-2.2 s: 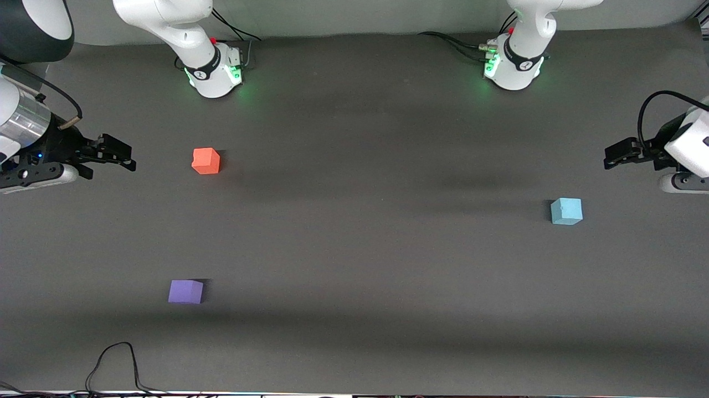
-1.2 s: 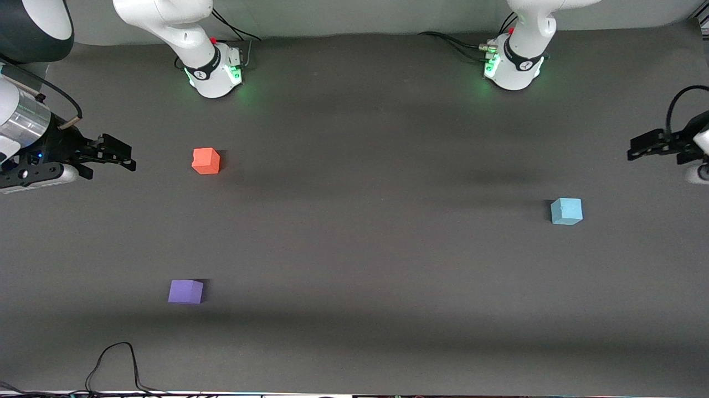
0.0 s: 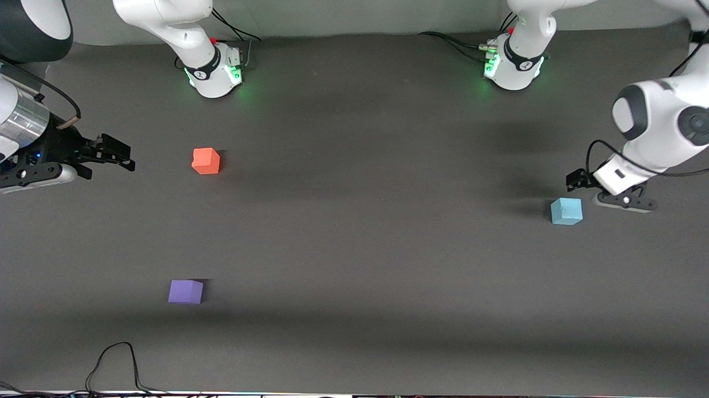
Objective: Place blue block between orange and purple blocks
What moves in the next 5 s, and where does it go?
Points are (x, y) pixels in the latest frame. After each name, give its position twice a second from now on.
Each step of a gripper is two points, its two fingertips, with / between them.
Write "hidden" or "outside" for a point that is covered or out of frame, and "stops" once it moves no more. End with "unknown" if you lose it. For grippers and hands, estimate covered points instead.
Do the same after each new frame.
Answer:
light blue block: (567, 211) (567, 211) (567, 211) (566, 209) (565, 207) (429, 194) (355, 192) (340, 193) stops
robot's left gripper: (571, 189)/(604, 194) (557, 203)/(588, 208) (553, 208)/(577, 211) (569, 210)/(588, 213) (555, 201)/(579, 200) (405, 193)/(426, 189) (339, 188)/(357, 187) (331, 189)/(347, 188) (328, 198)/(357, 195) (404, 209)/(442, 201) (546, 213)/(586, 210)
robot's right gripper: (93, 175)/(132, 168) (93, 174)/(133, 166) (95, 171)/(134, 164) (95, 171)/(134, 164) (95, 171)/(134, 164) (95, 171)/(134, 164) (96, 171)/(135, 164) (96, 171)/(136, 164) (100, 171)/(139, 163) (137, 166)/(176, 157) (263, 132)/(302, 123)

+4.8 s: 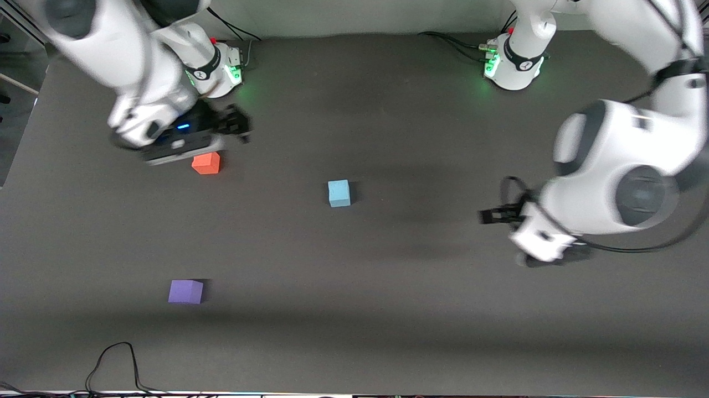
light blue block: (339, 193) (339, 193) (339, 193) (339, 193) (339, 193) (339, 193) (328, 181) (318, 168) (261, 167) (171, 176) (161, 192)
robot's left gripper: (491, 217)/(530, 211) (589, 202)/(630, 200) (598, 177)/(642, 176) (602, 169)/(648, 168) (601, 168)/(646, 167) stops
robot's right gripper: (208, 148)/(248, 139) (298, 129)/(335, 120) (310, 156)/(344, 149) (319, 188)/(349, 183) (322, 199)/(350, 195) (326, 199)/(347, 197) (328, 197)/(344, 196) (306, 175)/(328, 174) (252, 171)/(276, 169) (163, 182)/(187, 180) (109, 195)/(130, 192)

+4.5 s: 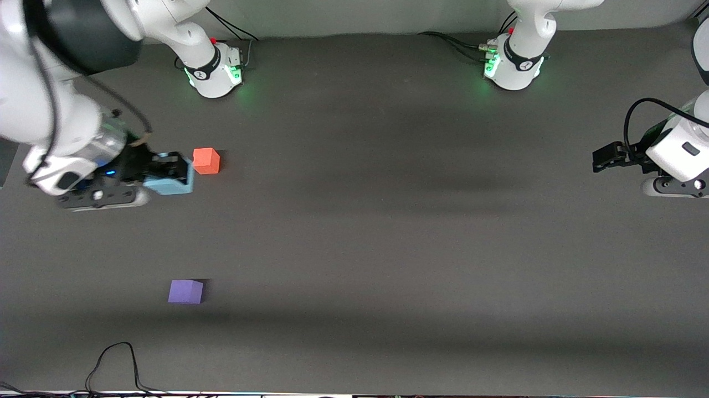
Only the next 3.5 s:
light blue block: (171, 176) (161, 192) (151, 209) (179, 223) (196, 222) stops
robot's right gripper: (163, 182)/(187, 180) (109, 195)/(130, 192) (136, 215)/(156, 212) (172, 228)/(188, 227) (191, 226)/(207, 225) (182, 227)/(209, 224) (160, 216)/(191, 210) (104, 168)/(144, 158)

